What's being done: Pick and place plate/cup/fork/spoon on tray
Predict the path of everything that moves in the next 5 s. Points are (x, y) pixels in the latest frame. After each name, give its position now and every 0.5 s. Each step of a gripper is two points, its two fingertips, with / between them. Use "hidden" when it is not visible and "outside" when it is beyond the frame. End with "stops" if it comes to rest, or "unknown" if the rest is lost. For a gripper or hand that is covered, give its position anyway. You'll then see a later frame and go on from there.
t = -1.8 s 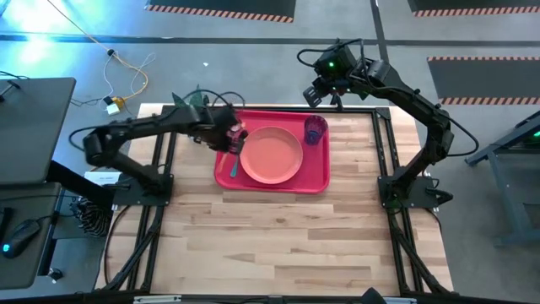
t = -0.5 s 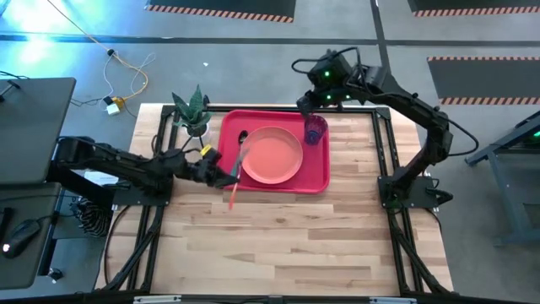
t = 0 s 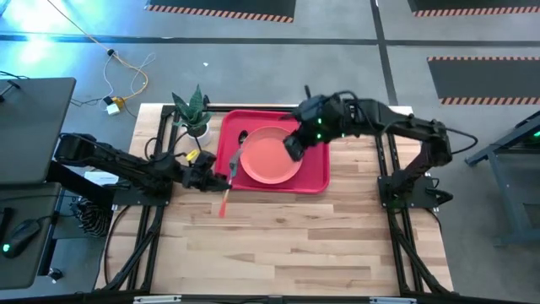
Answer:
fork with orange handle: (229, 184) (218, 186) (216, 190) (215, 195) (215, 198) (217, 200) (218, 200) (217, 197) (218, 186) (222, 169) (232, 142)
robot's left gripper: (231, 188)/(230, 188) (219, 191)/(218, 191) (214, 198)/(213, 198) (215, 198)/(214, 198) (217, 201)/(216, 201) (218, 199)/(217, 200) (220, 200)/(219, 200) (223, 200)/(220, 200) (224, 194)/(217, 194) (226, 173)/(219, 173) (236, 160)/(231, 160)
robot's right gripper: (284, 141)/(286, 139) (267, 158)/(269, 155) (255, 157)/(257, 150) (238, 161)/(240, 150) (231, 165)/(231, 154) (225, 166)/(226, 155) (225, 162)/(225, 161) (225, 160)/(225, 160) (228, 155)/(228, 155) (237, 136)/(237, 136) (243, 111)/(243, 111)

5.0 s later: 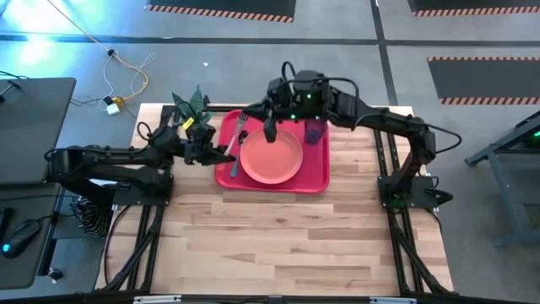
fork with orange handle: (232, 142) (241, 120) (251, 101) (258, 98) (265, 95) (272, 92) (272, 91) (272, 92) (272, 93) stops
robot's left gripper: (236, 160)/(231, 160) (234, 151)/(230, 152) (237, 152)/(234, 152) (235, 162)/(236, 162) (232, 169)/(234, 168) (231, 172)/(233, 171) (220, 165)/(224, 164) (198, 162)/(204, 162) (200, 161)/(206, 161) (209, 161)/(215, 161) (213, 164)/(219, 164)
robot's right gripper: (243, 111)/(243, 111) (254, 87)/(254, 87) (266, 69)/(266, 69) (275, 66)/(275, 66) (278, 65)/(278, 65) (282, 63)/(282, 63) (283, 62)/(283, 62) (283, 63)/(283, 63) stops

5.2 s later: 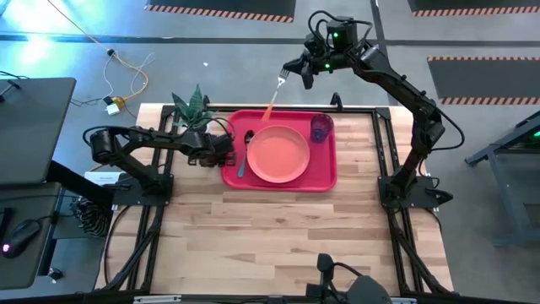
fork with orange handle: (275, 95) (276, 98) (275, 105) (269, 119) (261, 135) (253, 152) (251, 153) (250, 154) stops
robot's left gripper: (216, 163)/(222, 163) (220, 161)/(225, 161) (222, 155)/(228, 155) (242, 138)/(246, 138) (248, 144)/(251, 144) (240, 143)/(245, 145) (243, 150)/(247, 152) (245, 151)/(249, 154) (244, 150)/(248, 153) (244, 149)/(247, 151) (246, 153)/(247, 154)
robot's right gripper: (284, 67)/(284, 67) (284, 68)/(284, 68) (282, 76)/(282, 76) (274, 91)/(274, 91) (272, 103)/(272, 103) (266, 116)/(266, 116) (262, 122)/(262, 122) (259, 124)/(259, 124) (254, 127)/(254, 127) stops

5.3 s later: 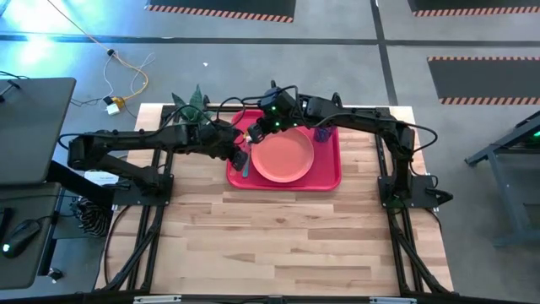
fork with orange handle: (246, 154) (244, 155) (242, 155) (244, 161) (244, 164) (239, 159) (241, 155) (240, 155) (239, 156) (238, 159) (238, 162)
robot's left gripper: (246, 154)/(246, 154) (246, 156)/(246, 156) (242, 160)/(242, 160) (248, 167)/(248, 167) (250, 167)/(250, 167) (245, 161)/(245, 161) (247, 158)/(247, 158) (246, 159)/(246, 159) (244, 160)/(244, 160) (244, 163)/(244, 163) (243, 166)/(243, 166)
robot's right gripper: (253, 127)/(254, 126) (252, 127)/(255, 125) (251, 116)/(254, 113) (259, 106)/(261, 102) (274, 89)/(276, 85) (279, 86)/(282, 82) stops

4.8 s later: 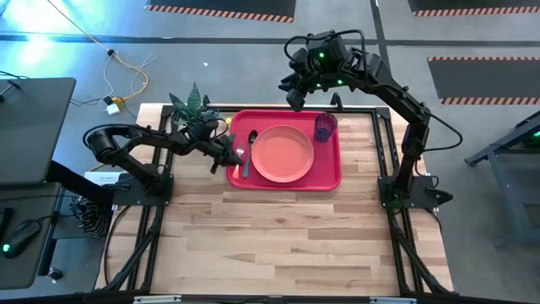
fork with orange handle: (238, 161) (237, 162) (241, 156) (240, 157) (240, 159) (239, 162) (240, 164) (244, 163) stops
robot's left gripper: (244, 165)/(244, 165) (243, 165)/(243, 165) (247, 161)/(247, 161) (246, 163)/(247, 161) (244, 166)/(246, 162) (243, 169)/(245, 165) (240, 172)/(243, 168) (238, 173)/(241, 169) (244, 162)/(246, 159) (247, 149)/(248, 147) (239, 141)/(238, 140)
robot's right gripper: (280, 87)/(282, 83) (281, 88)/(283, 84) (281, 88)/(283, 84) (281, 88)/(283, 84) (281, 88)/(283, 84) (281, 88)/(283, 84) (281, 88)/(283, 84) (282, 90)/(284, 86) (283, 91)/(285, 87) (283, 92)/(285, 89) (266, 98)/(269, 95)

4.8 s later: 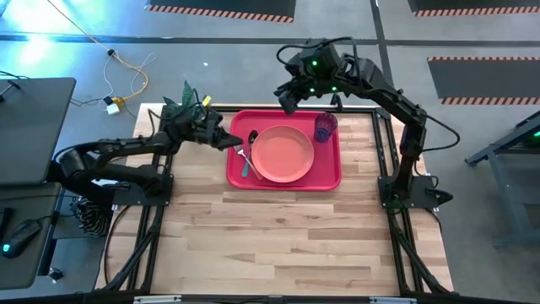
robot's left gripper: (244, 143)/(243, 142) (227, 133)/(224, 133) (216, 130)/(212, 131) (211, 129)/(207, 130) (213, 118)/(212, 120) (205, 110)/(207, 112) (212, 136)/(215, 139) (222, 142)/(226, 145) (230, 148)/(234, 151) (234, 152)/(237, 155) (236, 153)/(239, 156)
robot's right gripper: (275, 94)/(278, 90) (251, 104)/(254, 100) (238, 112)/(241, 109) (227, 114)/(231, 108) (223, 107)/(227, 101) (238, 130)/(242, 124) (258, 101)/(264, 96) (268, 85)/(274, 80) stops

